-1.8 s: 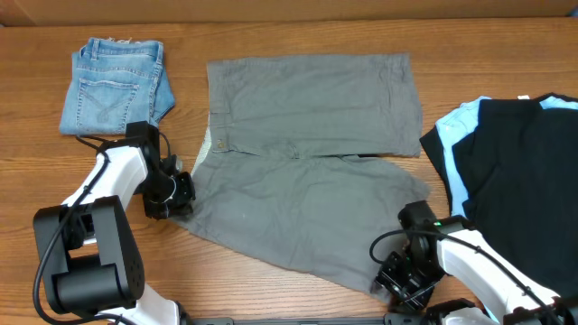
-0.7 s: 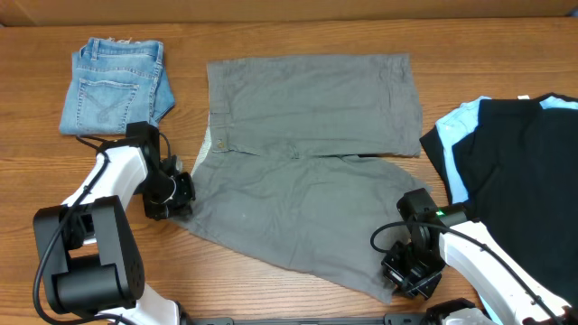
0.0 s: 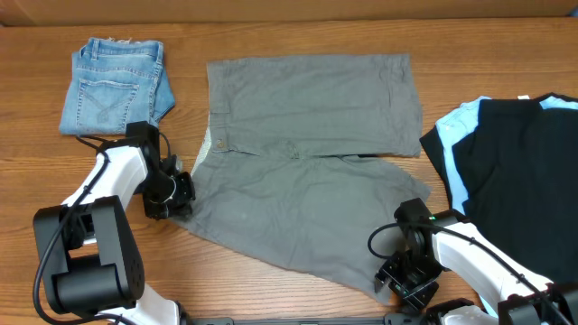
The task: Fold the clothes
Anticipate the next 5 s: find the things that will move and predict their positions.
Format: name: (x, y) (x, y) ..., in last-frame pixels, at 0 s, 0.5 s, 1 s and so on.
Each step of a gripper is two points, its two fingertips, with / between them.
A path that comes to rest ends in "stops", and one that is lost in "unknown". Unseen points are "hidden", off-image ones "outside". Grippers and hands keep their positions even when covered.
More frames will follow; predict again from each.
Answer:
robot's left gripper: (190, 212)/(191, 211) (191, 211)/(192, 210) (191, 210)/(193, 209) (191, 210)/(193, 209) (188, 212)/(198, 208) (175, 157)/(199, 151) (210, 124)/(220, 125) (211, 124)/(221, 126) (206, 127)/(224, 130) (187, 181)/(201, 178) (189, 217)/(201, 213)
robot's right gripper: (378, 295)/(398, 312) (385, 301)/(389, 304) (385, 302)/(385, 302) (378, 292)/(383, 296) (371, 207)/(380, 213) (380, 136)/(390, 145) (394, 102)/(397, 104) (393, 87)/(394, 88) (389, 69)/(402, 79) (427, 56)/(448, 68) (422, 106)/(443, 118)

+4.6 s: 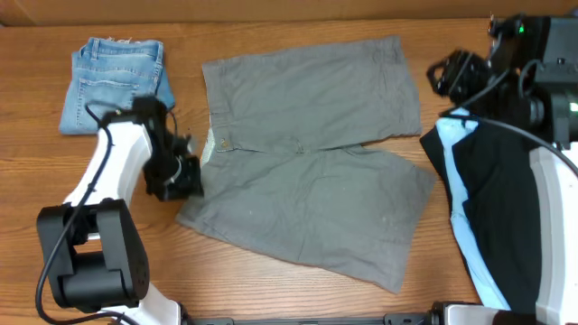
grey shorts: (312, 161) (312, 161) (312, 161) (312, 161) (312, 161) (312, 161) (312, 159) (310, 154) (308, 150) (306, 149) (301, 147)
robot's left gripper: (190, 197)/(203, 195) (188, 216)/(201, 211) (188, 213)/(198, 209) (188, 213)/(199, 208) (188, 214)/(202, 207) (188, 214)/(202, 207) (188, 214)/(202, 207) (176, 218)/(192, 208) (164, 223)/(185, 208) (168, 222)/(180, 214) (185, 228)/(185, 227)
robot's right gripper: (426, 76)/(447, 88) (421, 111)/(443, 124) (407, 180)/(428, 195) (388, 248)/(409, 266) (386, 281)/(402, 300) (390, 285)/(397, 294) (393, 288)/(393, 288) (398, 229)/(398, 229) stops

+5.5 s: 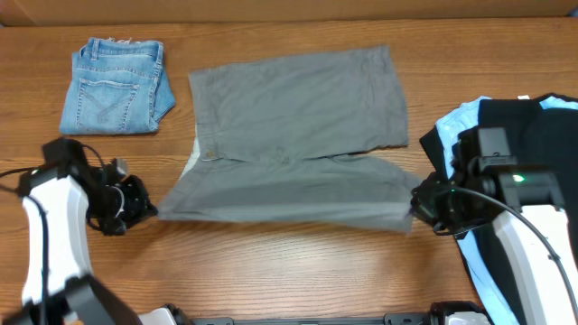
grey shorts: (295, 144) (289, 144) (298, 137) (294, 130) (295, 128) (296, 128) (295, 130) (290, 146) (287, 155) stops
robot's left gripper: (154, 211)/(154, 211) (144, 223)/(144, 223) (140, 155)/(141, 155) (155, 118)/(155, 118) (145, 123)/(174, 109) (166, 152)/(191, 144) (191, 157)/(197, 156) (183, 168)/(184, 167) (138, 173)/(161, 164) (167, 149)/(194, 144) (171, 147)/(198, 143)
robot's right gripper: (413, 210)/(414, 210) (435, 175)/(435, 175) (418, 91)/(418, 91) (395, 47)/(395, 47) (387, 46)/(404, 61) (399, 123)/(423, 141) (392, 153)/(420, 171) (392, 166)/(393, 167) (403, 158)/(424, 169) (384, 106)/(403, 114) (366, 110)/(383, 115)

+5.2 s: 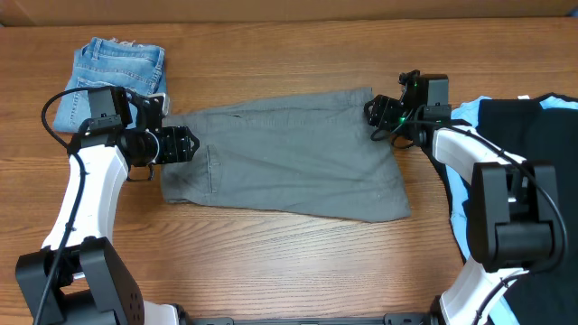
grey shorts: (286, 156) (288, 154) (292, 151) (295, 148) (295, 148) (293, 149) (285, 151) (280, 153) (286, 153) stops
robot's left gripper: (171, 147)/(198, 144) (172, 149)/(198, 145) (171, 148)/(198, 144) (171, 147)/(200, 144) (222, 129)/(234, 133) (230, 149)/(232, 149) (198, 148)/(216, 148) (231, 115)/(255, 121) (216, 117)/(242, 122) (209, 120)/(224, 124) (197, 129)/(205, 129)
robot's right gripper: (366, 108)/(386, 114) (371, 110)/(372, 110) (381, 82)/(382, 82) (370, 81)/(397, 89) (386, 124)/(403, 132) (391, 178)/(395, 181) (404, 198)/(410, 203) (370, 123)/(382, 128) (362, 134)/(363, 134) (370, 138)/(372, 139) (377, 144)/(384, 148)

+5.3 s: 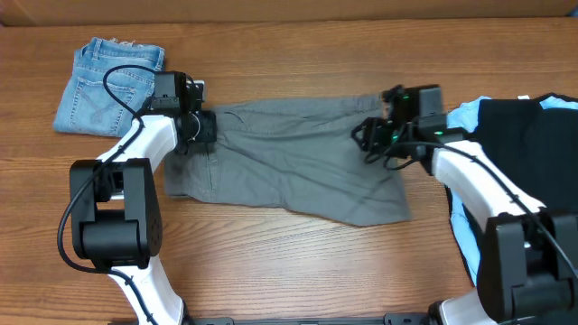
robot's left gripper: (197, 128)/(215, 127) (205, 120)/(229, 120) (194, 150)/(220, 149) (232, 159)/(249, 162) (234, 191)/(243, 192) (234, 187)/(246, 188) (234, 186)/(248, 187) (233, 184)/(249, 186) (230, 185)/(252, 187) (218, 179)/(243, 181) (225, 123)/(254, 130)
robot's right gripper: (353, 134)/(366, 137) (370, 115)/(374, 117) (388, 125)/(397, 129) (355, 174)/(364, 176) (346, 145)/(351, 145) (329, 148)/(333, 150) (307, 137)/(311, 140) (316, 132)/(325, 135) (310, 127)/(313, 128) (329, 115)/(332, 117) (320, 133)/(333, 139)

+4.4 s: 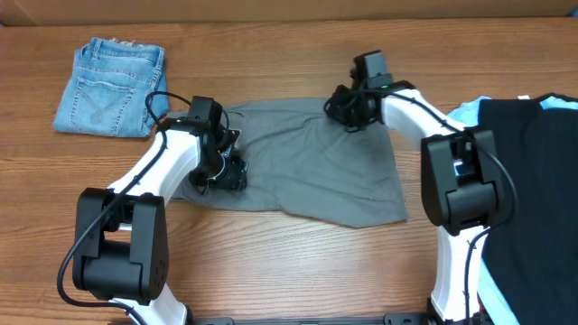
grey shorts: (288, 159) (288, 159) (288, 159) (287, 163) (289, 167) (289, 164) (287, 147) (285, 149) stops
robot's left gripper: (219, 182)/(244, 185) (222, 127)/(251, 133) (238, 126)/(238, 126) (228, 106)/(229, 106) (262, 131)/(263, 131) (276, 131)/(276, 131) (256, 104)/(261, 105) (231, 131)/(240, 132) (216, 163)/(221, 162) (211, 172)/(222, 170) (174, 146)/(200, 138)
robot's right gripper: (328, 113)/(330, 114) (319, 123)/(331, 128) (318, 167)/(334, 172) (340, 207)/(342, 208) (341, 197)/(345, 197) (327, 210)/(331, 210) (337, 228)/(337, 228) (327, 155)/(334, 156) (351, 148)/(356, 151) (395, 158)/(395, 158) (357, 137)/(359, 138)

